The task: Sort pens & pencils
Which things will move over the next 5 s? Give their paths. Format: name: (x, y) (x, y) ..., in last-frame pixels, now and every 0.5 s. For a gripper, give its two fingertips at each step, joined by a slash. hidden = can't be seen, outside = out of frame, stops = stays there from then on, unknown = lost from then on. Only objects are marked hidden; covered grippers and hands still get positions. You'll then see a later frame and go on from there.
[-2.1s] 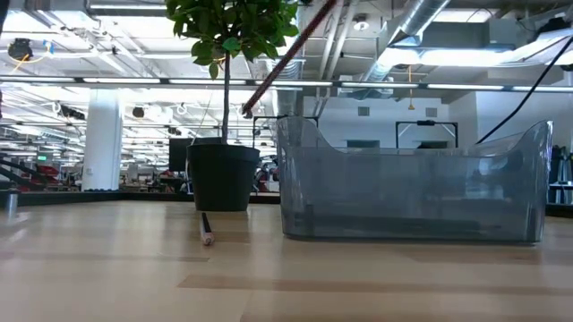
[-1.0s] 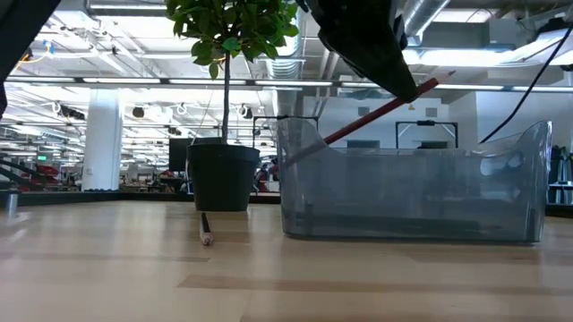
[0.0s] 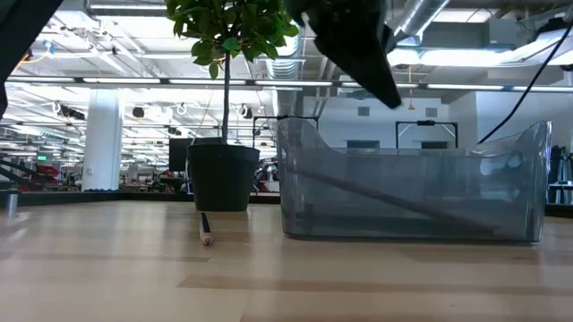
red pencil: (396, 200) (396, 225) stops
black pencil: (205, 227) (205, 227) (205, 227) (205, 227) (205, 227) (205, 227) (205, 227) (200, 228) (194, 228) stops
robot's left gripper: (400, 106)/(398, 104) (287, 77)/(275, 72) (212, 132)/(192, 127) (191, 173)/(171, 174) (215, 186)/(194, 190) (224, 206)/(202, 210) (222, 236)/(200, 240) (206, 243)/(184, 247) (184, 246)/(176, 248) (183, 248)/(181, 248) (183, 248)/(182, 249)

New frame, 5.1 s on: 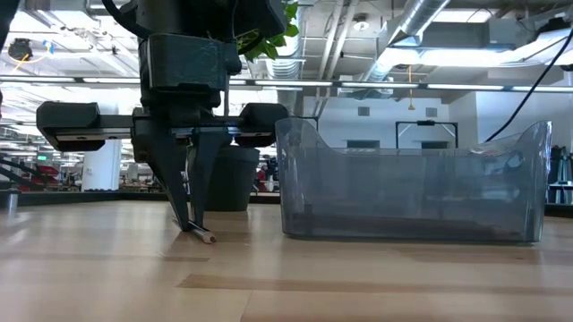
black pencil: (192, 227) (190, 211) (226, 123) (307, 29) (363, 29) (385, 83) (388, 132) (391, 181) (394, 220) stops
translucent grey plastic bin: (414, 188) (414, 188) (414, 188) (414, 188) (414, 188) (414, 188) (407, 188) (401, 188) (396, 189) stops
small tree in black pot: (227, 102) (227, 102) (227, 102) (227, 102) (227, 102) (227, 102) (227, 102) (227, 102) (227, 102) (220, 102) (211, 101)
robot's left gripper: (183, 248)/(182, 249) (180, 229)/(179, 229) (222, 133)/(221, 133) outside (380, 5)/(380, 5) (391, 81)/(391, 81) (379, 153)/(379, 153) (379, 153)/(378, 153) (387, 146)/(387, 147) outside (221, 26)/(223, 25)

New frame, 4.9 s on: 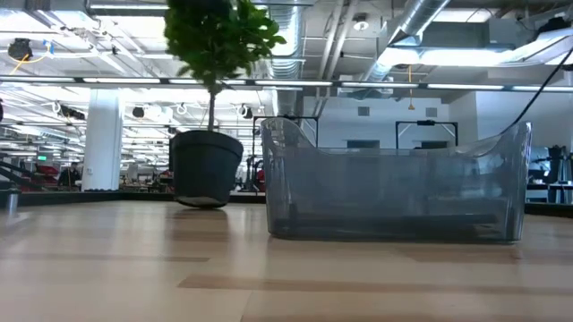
small tree in black pot: (213, 101) (201, 102) (193, 102) (182, 102) stops
robot's left gripper: (230, 15)/(231, 14) (200, 49)/(201, 48) (197, 67)/(197, 65) (173, 74)/(174, 73) (158, 94)/(158, 93) (155, 100)/(154, 99) stops
robot's right gripper: outside (466, 40)/(474, 42) (467, 65)/(476, 67) (467, 65)/(475, 67) (466, 65)/(475, 67) (466, 65)/(475, 67) (463, 63)/(471, 65) (444, 69)/(456, 71) (365, 53)/(373, 55) (376, 59)/(382, 63) (424, 80)/(430, 85)

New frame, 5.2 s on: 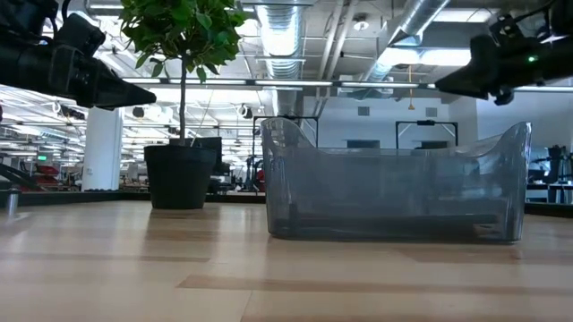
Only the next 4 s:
robot's right gripper: (434, 85)/(439, 89) (446, 89)/(451, 93) (440, 99)/(445, 104) stops

